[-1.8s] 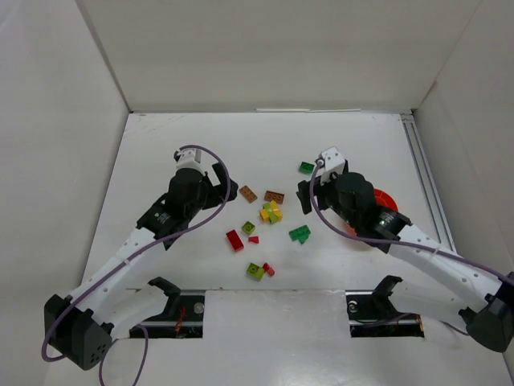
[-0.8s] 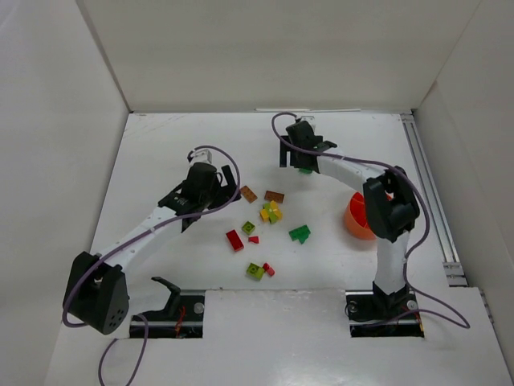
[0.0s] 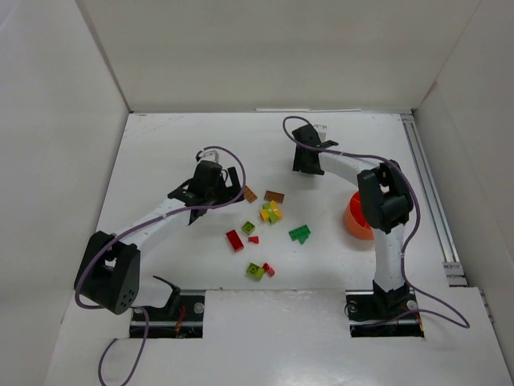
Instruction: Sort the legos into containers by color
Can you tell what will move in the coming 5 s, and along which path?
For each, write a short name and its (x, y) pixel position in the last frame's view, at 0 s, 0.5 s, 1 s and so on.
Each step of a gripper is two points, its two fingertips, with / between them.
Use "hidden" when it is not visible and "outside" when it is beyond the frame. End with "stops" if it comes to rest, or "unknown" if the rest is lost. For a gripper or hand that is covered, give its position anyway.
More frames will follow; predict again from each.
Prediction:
robot's left gripper: (217, 200)/(243, 194) (219, 199)/(244, 193) (221, 198)/(245, 192) (224, 194)/(249, 189) (228, 193)/(252, 189) (228, 194)/(253, 191) (228, 195)/(253, 192) (228, 198)/(252, 194) (219, 220)/(243, 213) stops
robot's right gripper: (301, 169)/(316, 171) (305, 165)/(312, 166) (308, 167)/(315, 167) (337, 174)/(345, 175) (357, 188)/(365, 190) (361, 189)/(369, 190) (359, 188)/(370, 190) (350, 187)/(367, 187) (300, 222)/(314, 212) (296, 239)/(311, 230) (297, 239)/(307, 233)

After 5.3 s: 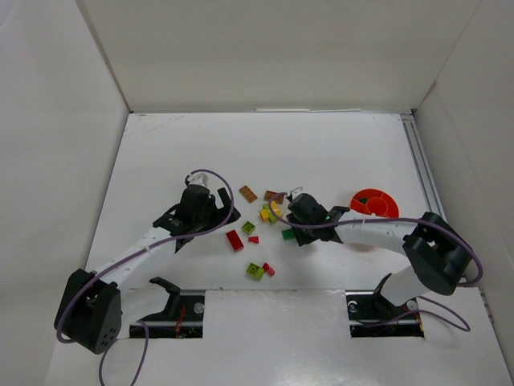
robot's left gripper: (215, 223)/(239, 214) (217, 219)/(240, 211) (223, 203)/(247, 196) (224, 201)/(248, 196) (224, 200)/(249, 195) (221, 201)/(245, 196) (219, 202)/(243, 197) (217, 205)/(242, 199) (216, 204)/(241, 198) (220, 193)/(245, 189) (222, 196)/(247, 192)
robot's right gripper: (298, 239)/(306, 235) (306, 241)/(314, 237) (344, 192)/(354, 191) (365, 188)/(375, 188) (358, 190)/(374, 189) (289, 223)/(299, 205) (290, 238)/(294, 218) (292, 234)/(293, 225) (292, 224)/(294, 216) (352, 179)/(360, 176) (371, 189)/(379, 188)

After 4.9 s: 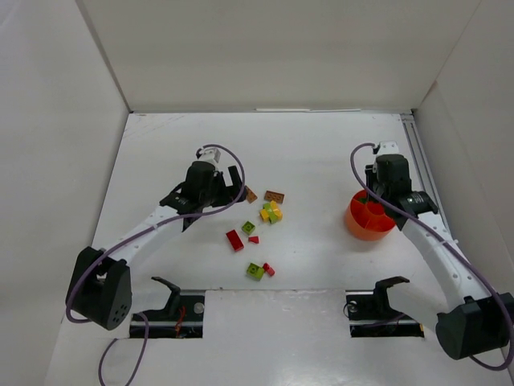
long red brick: (234, 240) (234, 240) (234, 240) (234, 240) (234, 240) (234, 240) (234, 240) (234, 240) (234, 242) (262, 217) (318, 185)
robot's left gripper: (222, 195)/(247, 191) (223, 196)/(247, 192) (222, 196)/(247, 192) (220, 194)/(245, 189) (218, 198)/(243, 192) (212, 223)/(235, 212) (209, 248)/(229, 234) (222, 245)/(243, 236) (232, 244)/(241, 240) (243, 229)/(251, 227) (310, 186)/(317, 189)
robot's right gripper: (372, 188)/(380, 188) (364, 180)/(372, 179) (362, 188)/(371, 187) (361, 189)/(376, 188) (332, 192)/(358, 183) (279, 212)/(298, 194) (265, 222)/(284, 204) (280, 216)/(304, 201) (293, 216)/(319, 204) (310, 211)/(339, 204) (384, 205)/(414, 218)

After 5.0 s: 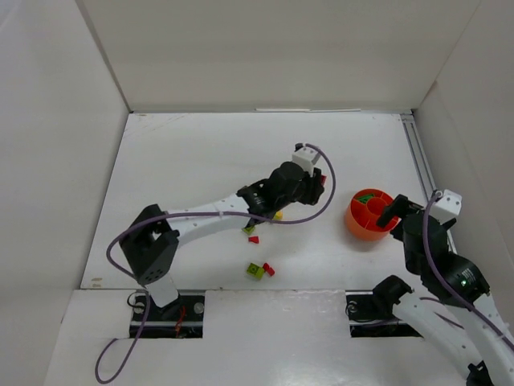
robot's left gripper: (314, 185)/(322, 188) (355, 194)/(361, 199) (362, 196)/(369, 200) (358, 197)/(365, 200) (357, 200)/(366, 204) (351, 203)/(367, 210) (301, 166)/(326, 171) (227, 215)/(252, 206) (203, 234)/(223, 219) (199, 237)/(220, 221) (199, 237)/(219, 221)
robot's right gripper: (386, 206)/(416, 218) (392, 204)/(423, 218) (395, 203)/(427, 217) (394, 204)/(426, 217) (395, 204)/(427, 217) (395, 204)/(427, 217) (361, 198)/(394, 199) (269, 238)/(283, 217) (249, 246)/(256, 229) (247, 244)/(253, 231) (254, 241)/(255, 238)

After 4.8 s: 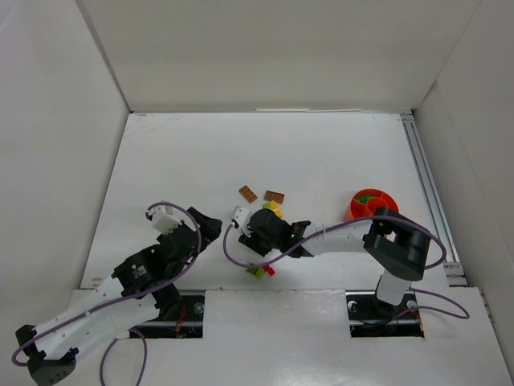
robot's left gripper: (199, 237)/(220, 221) (202, 230)/(223, 216) (217, 221)/(241, 212) (222, 219)/(247, 212) (228, 217)/(254, 211) (252, 239)/(275, 243) (258, 255)/(273, 262) (265, 261)/(274, 268) (269, 263)/(271, 265) (286, 236)/(289, 238) (350, 199)/(353, 201)
robot's right gripper: (252, 245)/(257, 235) (258, 227)/(261, 224) (349, 208)/(354, 208) (362, 216)/(367, 216) (358, 213)/(371, 213) (360, 208)/(375, 207) (361, 207)/(376, 206) (362, 206)/(377, 206) (364, 205)/(379, 205) (369, 203)/(385, 204) (392, 192)/(413, 197)

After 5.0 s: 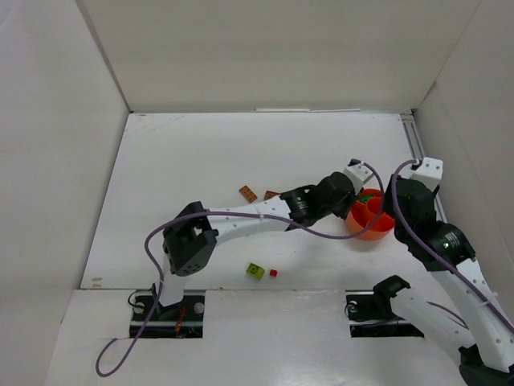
robot's left gripper: (350, 199)/(353, 201) (365, 203)/(369, 206) (351, 199)/(369, 215) (254, 186)/(283, 190) (216, 221)/(244, 215) (215, 227)/(243, 220) (216, 228)/(243, 221) (217, 227)/(244, 220) (222, 222)/(249, 218) (226, 214)/(254, 210) (226, 211)/(254, 208)
robot's right gripper: (392, 192)/(413, 197) (417, 191)/(437, 200) (414, 190)/(436, 199) (344, 193)/(367, 185) (272, 262)/(278, 241) (264, 277)/(269, 258) (271, 275)/(276, 264) (278, 269)/(279, 265) (325, 209)/(329, 207) (358, 204)/(362, 203) (358, 206)/(368, 204)

